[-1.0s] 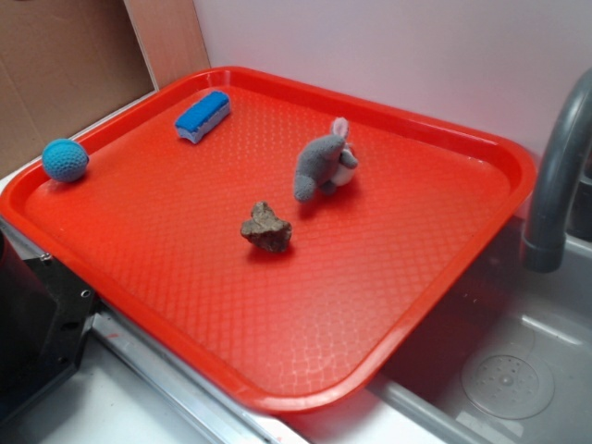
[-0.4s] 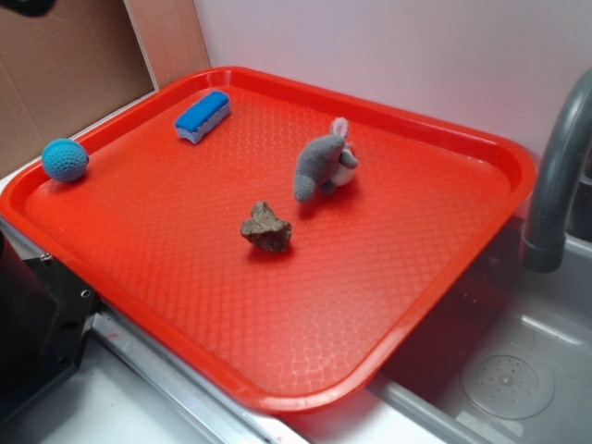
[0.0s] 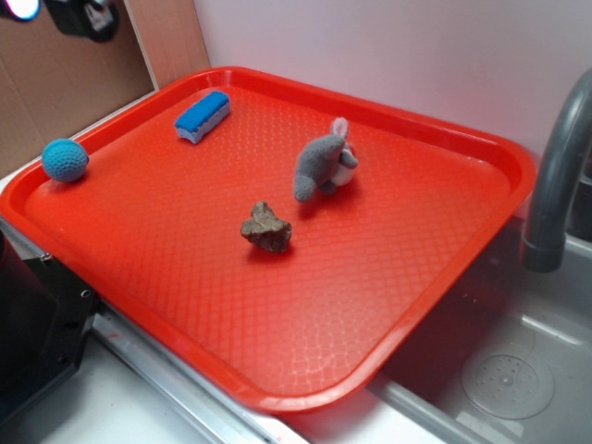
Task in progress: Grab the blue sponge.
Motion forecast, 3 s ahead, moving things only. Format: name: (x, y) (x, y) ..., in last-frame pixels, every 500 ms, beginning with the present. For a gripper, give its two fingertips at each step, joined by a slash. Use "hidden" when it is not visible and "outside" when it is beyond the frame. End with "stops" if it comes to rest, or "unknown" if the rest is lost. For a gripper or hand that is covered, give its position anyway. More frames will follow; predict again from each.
blue sponge: (203, 117) (203, 117) (203, 117) (200, 116) (197, 116) (174, 97) (132, 54)
robot's right gripper: (38, 19)/(102, 32) (72, 47)/(137, 54) (121, 76)/(180, 82) (157, 97)/(212, 106) (175, 113)/(223, 122) (186, 118)/(217, 125) (129, 55)/(169, 64)

